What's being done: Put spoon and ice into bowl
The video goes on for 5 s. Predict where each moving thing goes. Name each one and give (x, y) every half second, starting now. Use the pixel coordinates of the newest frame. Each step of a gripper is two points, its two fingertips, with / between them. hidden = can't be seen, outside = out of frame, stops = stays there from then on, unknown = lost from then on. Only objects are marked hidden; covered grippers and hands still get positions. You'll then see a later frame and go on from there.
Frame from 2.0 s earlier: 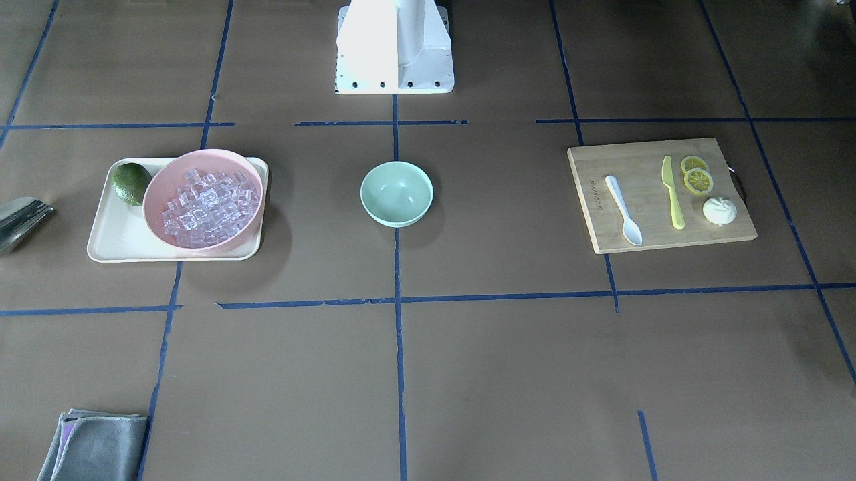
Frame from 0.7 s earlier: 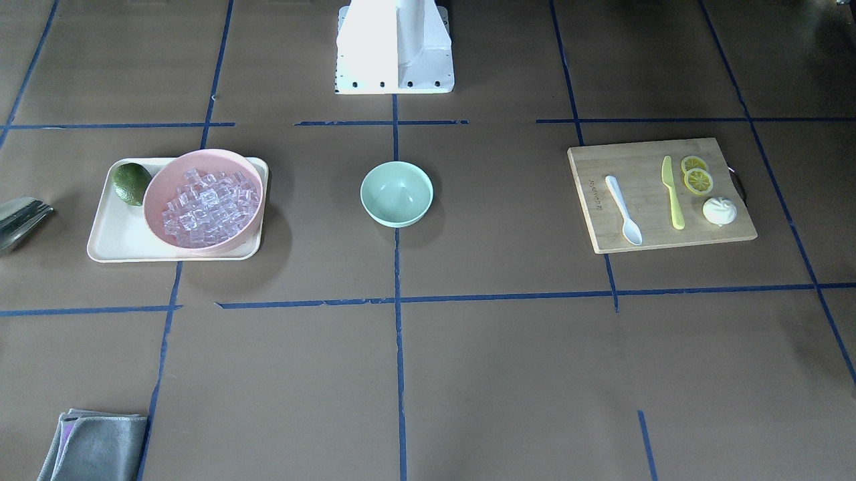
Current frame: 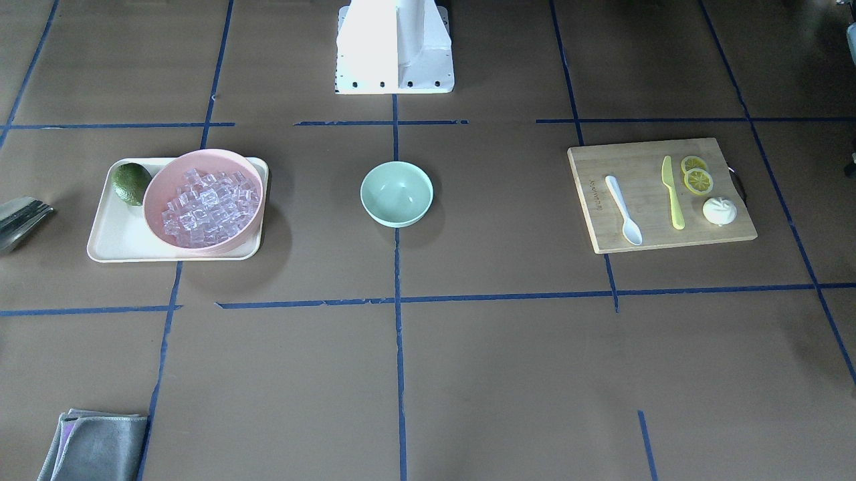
white plastic spoon: (625, 212) (625, 212) (625, 212) (625, 212) (625, 212) (624, 213) (623, 215) (621, 217) (582, 213) (529, 207) (476, 200)
robot's left gripper: outside/(819, 170) (782, 186)/(740, 173) (729, 186)/(688, 184) (678, 195)/(637, 197) (653, 199)/(612, 202) (640, 198)/(600, 199) (620, 200)/(601, 200) (614, 200)/(605, 200) (601, 204)/(591, 202) (528, 205)/(518, 200) (452, 179)/(443, 174)

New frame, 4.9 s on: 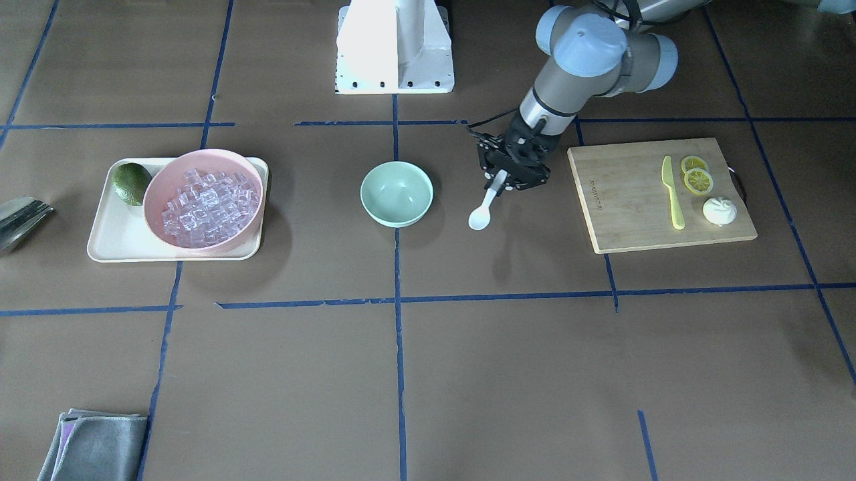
white plastic spoon: (487, 202) (437, 192) (404, 185) stops
robot's left gripper: (464, 185)/(455, 180) (418, 171)/(409, 166) (421, 173)/(388, 156) (458, 176)/(414, 157) (566, 201)/(519, 182) (725, 191)/(668, 179) outside/(806, 150) outside/(847, 131) stops
robot's right gripper: outside outside outside outside outside outside (32, 167)/outside (115, 164)/(55, 179) (199, 173)/(144, 185) (236, 193)/(187, 205) (234, 196)/(191, 206)

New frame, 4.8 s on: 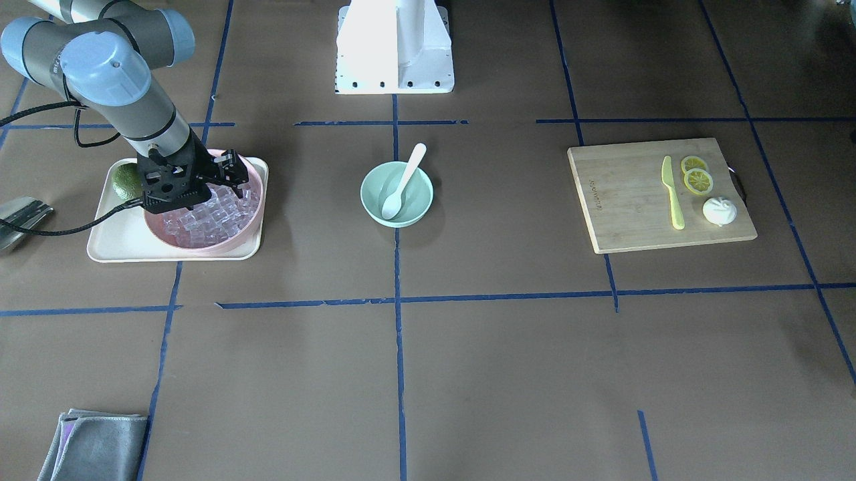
clear ice cube: (210, 198) (211, 199) (222, 197) (256, 190) (290, 184) (316, 180) (351, 185) (394, 196) (390, 203) stops
robot's right gripper: (238, 195)/(192, 206) (227, 199)/(195, 206) (218, 201)/(203, 204) (225, 194)/(210, 197) (275, 185)/(261, 184) (350, 188)/(337, 185) (395, 198)/(383, 194) (396, 200)/(383, 196) (409, 201)/(372, 188) (407, 204)/(362, 191) (343, 226)/(291, 218)

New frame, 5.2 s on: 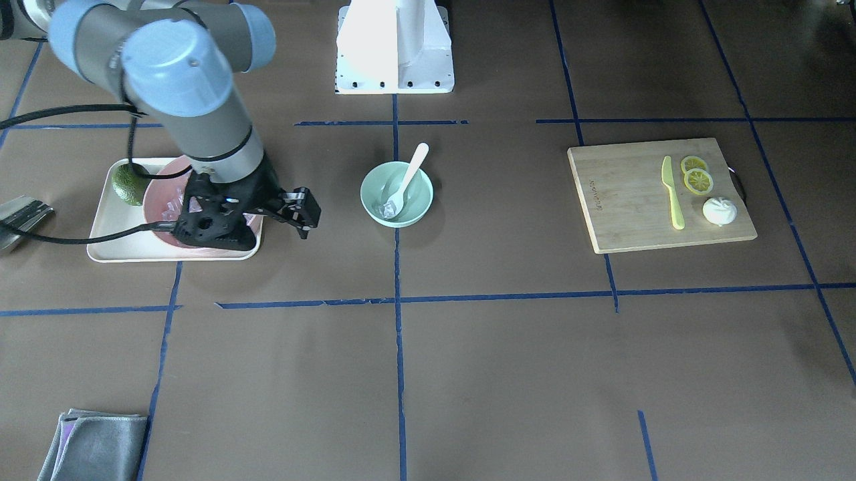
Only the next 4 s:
robot's left gripper: outside/(855, 126) outside outside stops
robot's right gripper: (306, 232)/(249, 227) (138, 238)/(69, 242) outside outside outside stops

